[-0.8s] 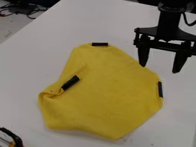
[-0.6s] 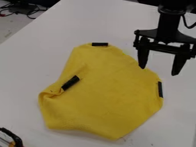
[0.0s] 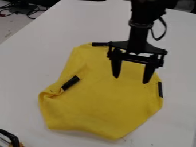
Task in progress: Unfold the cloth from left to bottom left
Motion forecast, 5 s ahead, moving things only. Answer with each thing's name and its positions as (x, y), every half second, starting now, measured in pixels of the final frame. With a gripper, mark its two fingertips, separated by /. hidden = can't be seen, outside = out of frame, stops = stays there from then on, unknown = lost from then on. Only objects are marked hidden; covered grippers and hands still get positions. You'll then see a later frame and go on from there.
yellow cloth: (101, 93) (101, 93) (101, 93) (101, 93) (101, 93) (102, 93) (102, 93) (101, 92) (94, 90) (90, 89) (89, 90)
black robot gripper: (116, 78)/(145, 83) (81, 74)/(106, 78) (64, 77)/(86, 82) (58, 82)/(79, 88) (58, 88)/(78, 94) (61, 89)/(72, 92) (63, 89)/(68, 91) (59, 81)/(63, 82) (43, 75)/(49, 74) (34, 77)/(41, 76) (26, 81)/(42, 79)

